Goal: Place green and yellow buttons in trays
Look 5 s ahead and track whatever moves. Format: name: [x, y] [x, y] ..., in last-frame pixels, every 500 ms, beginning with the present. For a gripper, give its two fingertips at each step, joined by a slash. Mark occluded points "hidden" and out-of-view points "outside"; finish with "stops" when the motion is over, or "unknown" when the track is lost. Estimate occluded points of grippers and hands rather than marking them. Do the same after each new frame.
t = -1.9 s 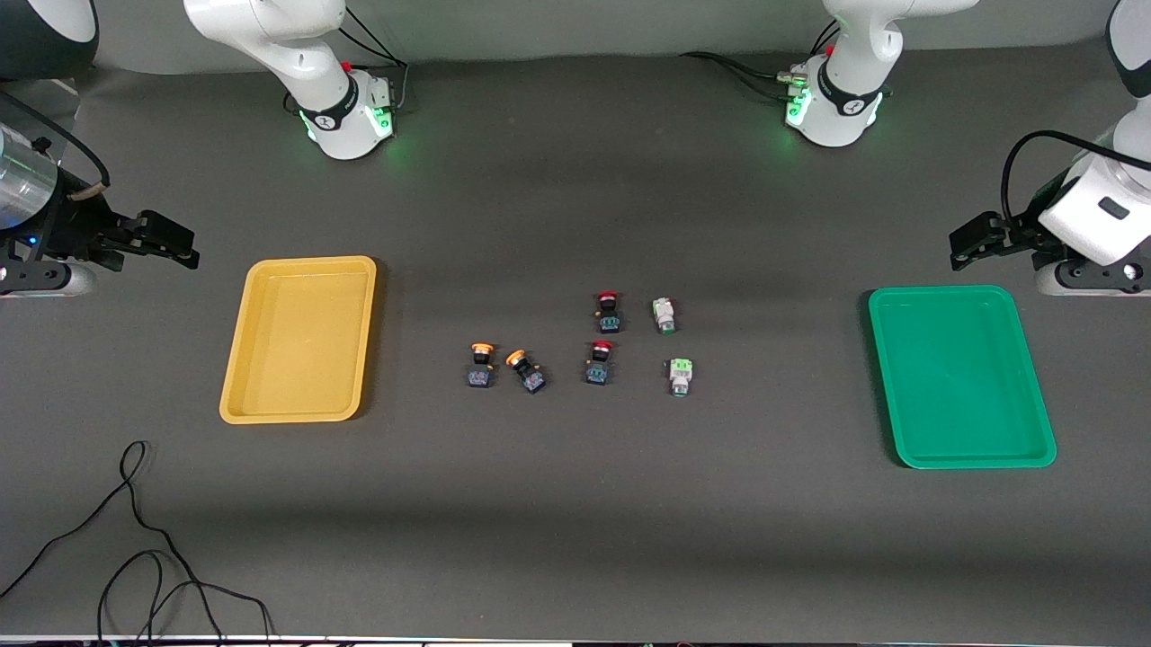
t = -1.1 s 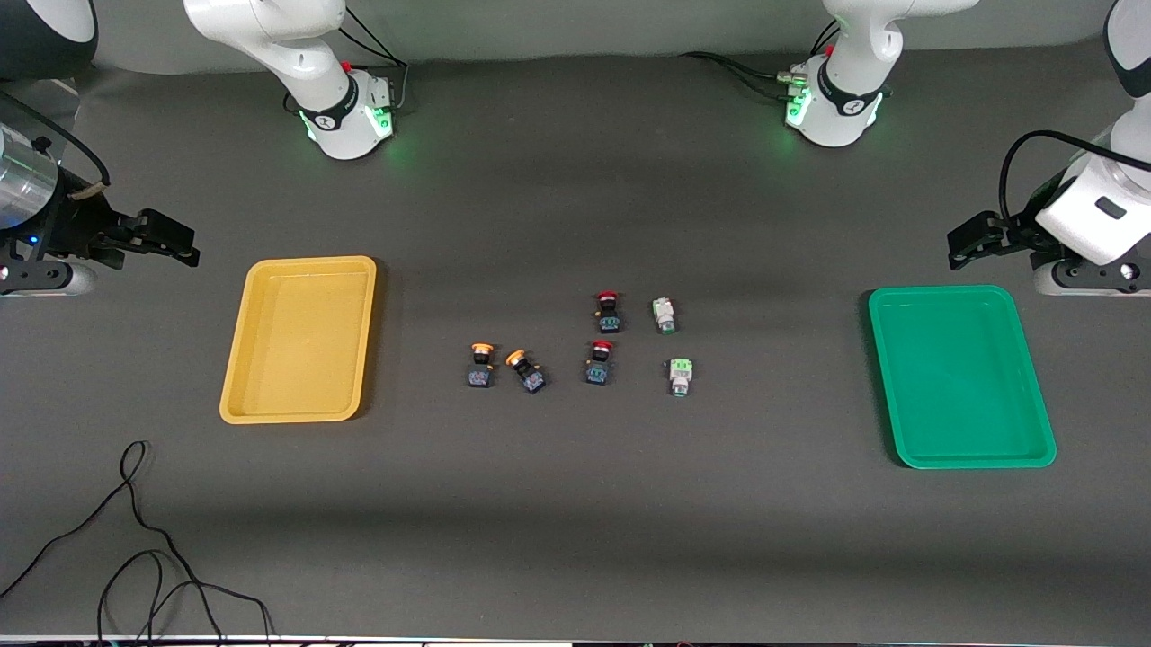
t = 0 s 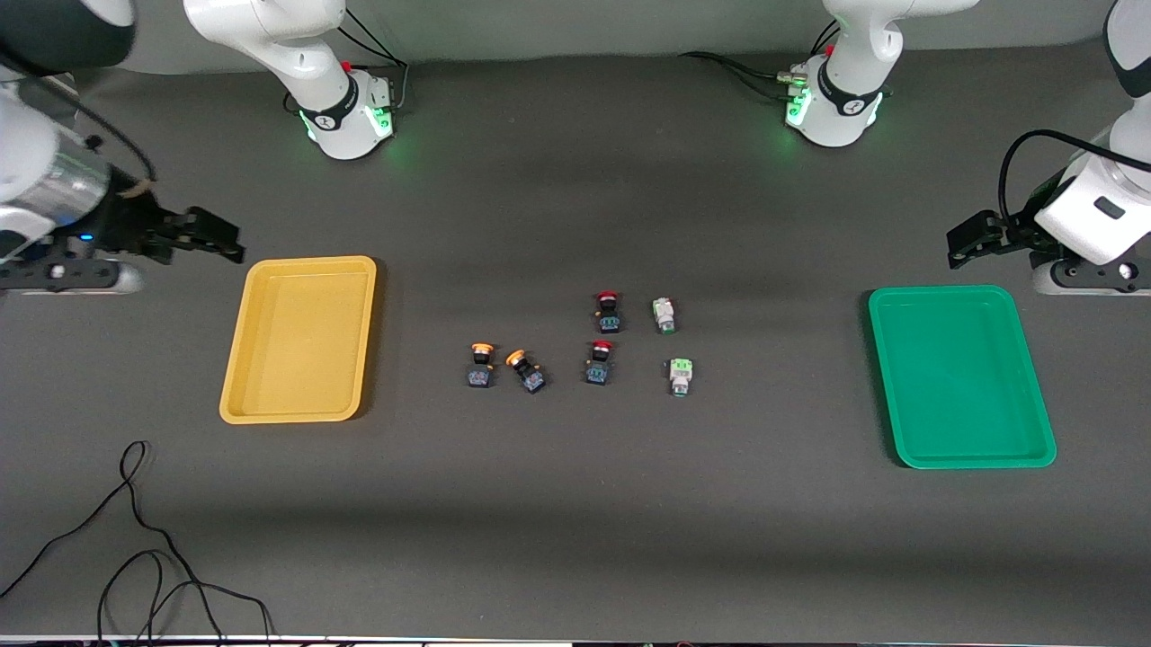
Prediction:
yellow button: [480, 365] [480, 365] [480, 365] [480, 365] [480, 365] [476, 361] [457, 341] [437, 322] [354, 316] [260, 315] [301, 346]
green button with white body: [664, 315] [664, 315] [664, 315] [664, 315] [664, 315] [664, 315] hidden hidden hidden hidden [959, 304]
robot's left gripper: [955, 262]/[1030, 263] [947, 261]/[1022, 261] [829, 265]/[896, 263] [693, 246]/[753, 234] [665, 263]/[720, 248] [640, 298]/[689, 289] [639, 314]/[684, 305] [646, 315]/[680, 310] [649, 320]/[665, 317] [708, 290]/[728, 286] [939, 298]/[961, 300]
robot's right gripper: [176, 258]/[241, 257] [285, 266]/[348, 269] [380, 294]/[439, 299] [420, 335]/[472, 341] [455, 348]/[501, 353] [458, 362]/[502, 368] [467, 371]/[492, 374] [439, 342]/[460, 345] [295, 310]/[320, 311] [254, 323]/[277, 322] [294, 353]/[315, 351]

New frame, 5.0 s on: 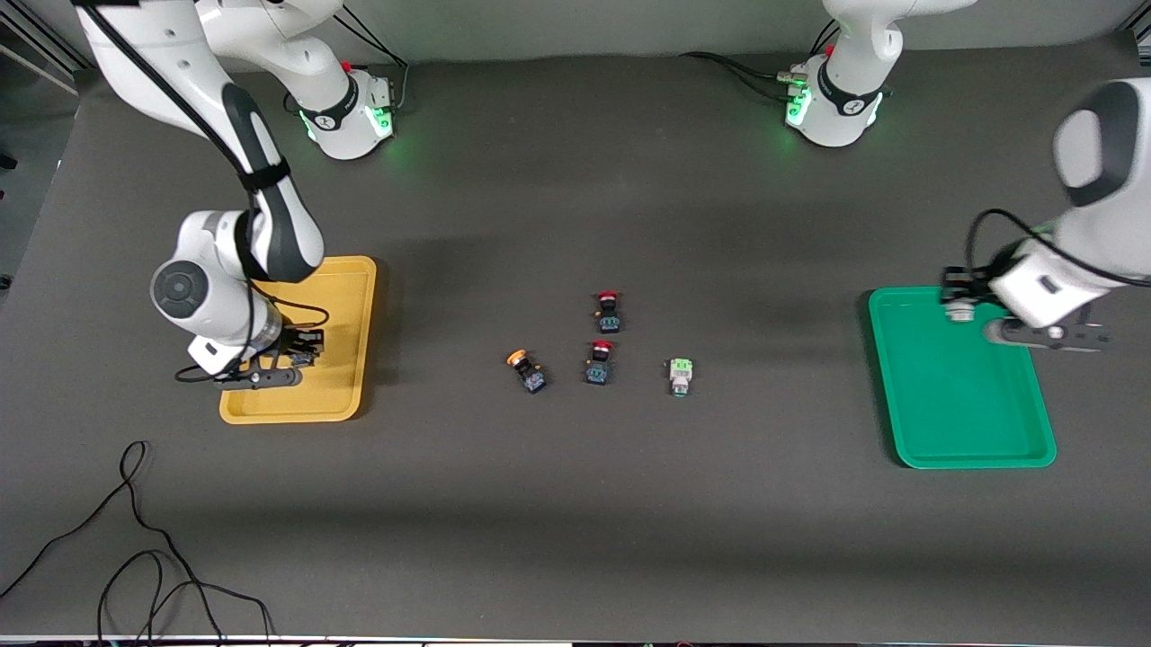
yellow button: [525, 370] [525, 370] [525, 370] [525, 370] [525, 370] hidden hidden hidden [417, 341] [382, 341] [326, 341]
green button with white body: [959, 304] [974, 352] [930, 365] stops
robot's left gripper: [943, 298]/[965, 300] [955, 349]/[975, 350] [917, 364]/[934, 363] [915, 368]/[962, 364] [973, 337]/[1037, 335] [826, 357]/[885, 363] [721, 354]/[778, 360] [673, 353]/[727, 355] [657, 367]/[705, 370] [662, 370]/[697, 372] [686, 383]/[707, 382]
robot's right gripper: [295, 353]/[315, 352] [310, 363]/[331, 361] [307, 348]/[353, 346] [319, 329]/[373, 325] [406, 367]/[459, 346] [486, 368]/[533, 346] [499, 385]/[540, 366] [521, 386]/[541, 378] [473, 379]/[496, 372] [295, 332]/[321, 328] [214, 344]/[239, 340]

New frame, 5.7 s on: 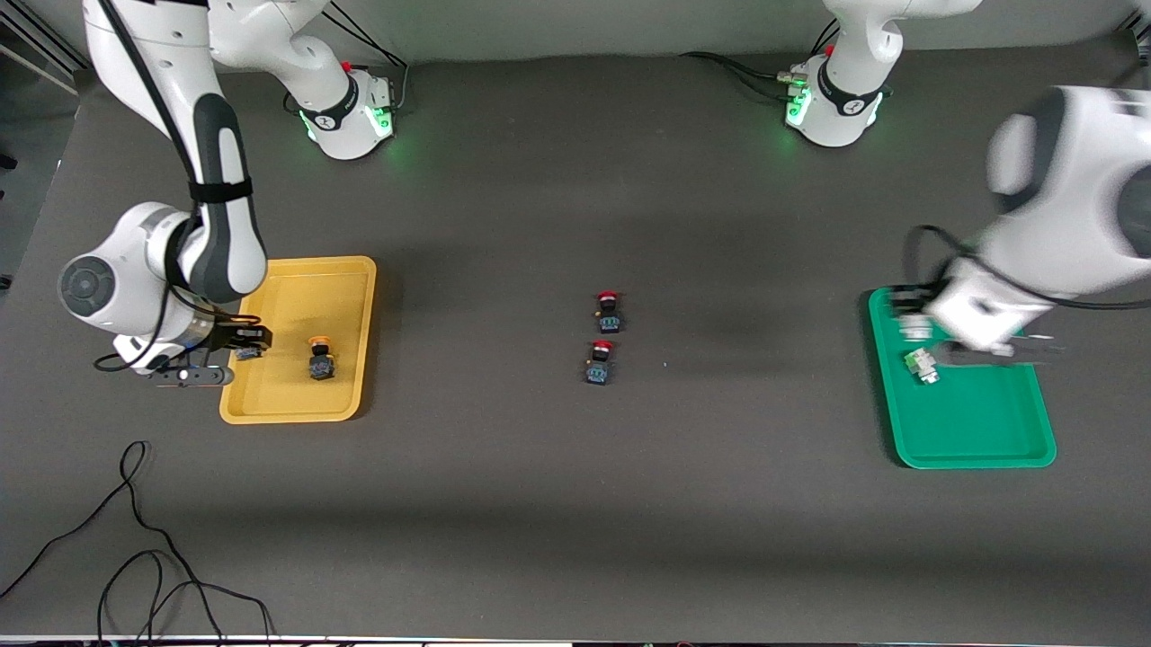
yellow button: [248, 340] [266, 345] [277, 349] stops
green button with white body: [914, 322] [957, 348] [982, 366] stops
robot's left gripper: [891, 311]/[919, 310] [1005, 347]/[1031, 346] [971, 361]/[992, 360] [984, 369]/[1036, 367] [1055, 299]/[1127, 301] [1019, 261]/[1099, 270] [970, 272]/[1048, 283] [969, 276]/[1044, 277] stops
robot's right gripper: [241, 346]/[263, 345] [264, 351]/[285, 351] [250, 356]/[294, 354] [226, 350]/[276, 342] [180, 303]/[240, 296] [153, 255]/[223, 256] [151, 252]/[220, 254] [166, 262]/[233, 267] [157, 265]/[227, 270] [125, 259]/[194, 261] [112, 248]/[180, 248]

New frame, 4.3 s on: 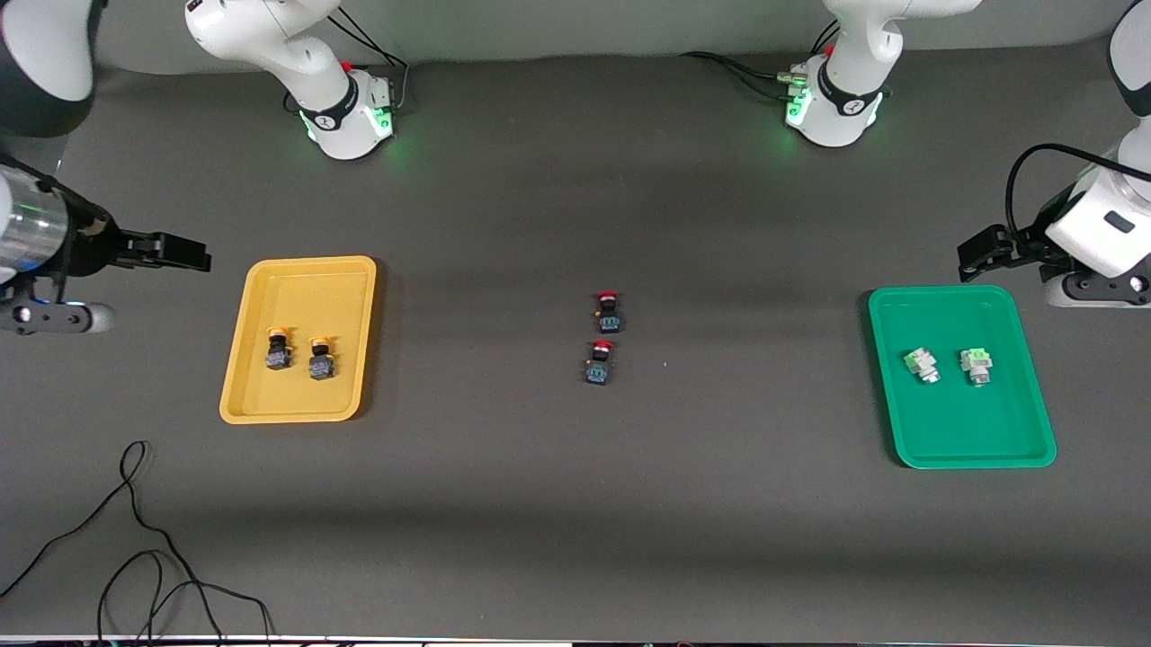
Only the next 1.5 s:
robot's right gripper: [136, 260]/[205, 263] [112, 251]/[181, 251] [122, 247]/[186, 247] [133, 253]/[202, 251]

